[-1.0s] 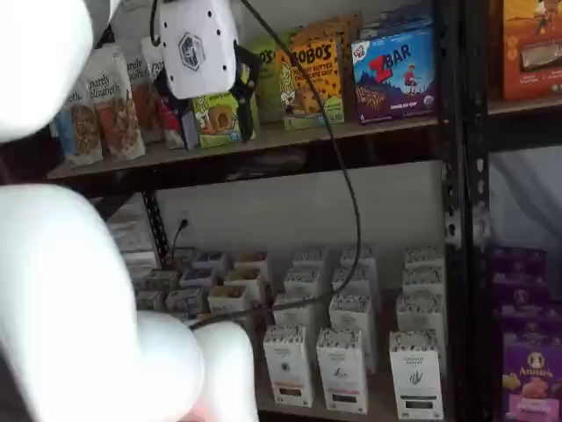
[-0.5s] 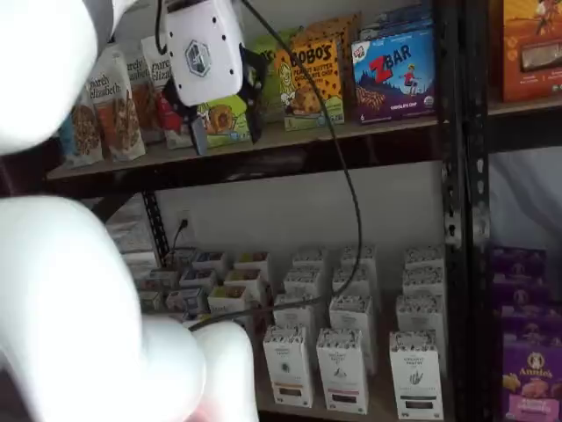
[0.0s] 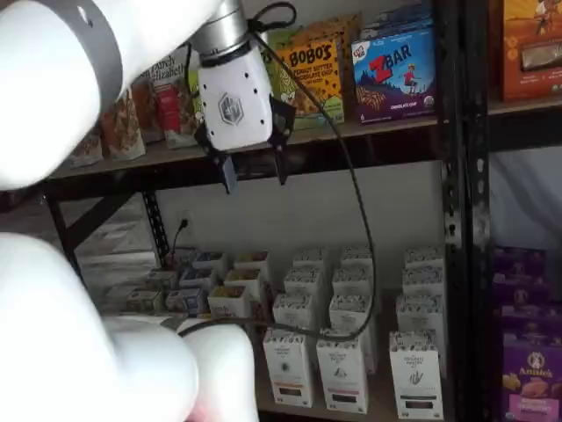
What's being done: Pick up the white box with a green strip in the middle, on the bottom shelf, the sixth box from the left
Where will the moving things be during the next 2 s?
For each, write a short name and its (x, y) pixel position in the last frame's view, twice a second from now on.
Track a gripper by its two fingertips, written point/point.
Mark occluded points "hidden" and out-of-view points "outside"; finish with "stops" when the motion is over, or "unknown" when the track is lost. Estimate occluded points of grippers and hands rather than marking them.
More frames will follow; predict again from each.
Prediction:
gripper: (234, 183)/(282, 174) (256, 233)/(302, 229) (282, 289)/(325, 287) (302, 329)/(342, 326) (311, 348)/(350, 346)

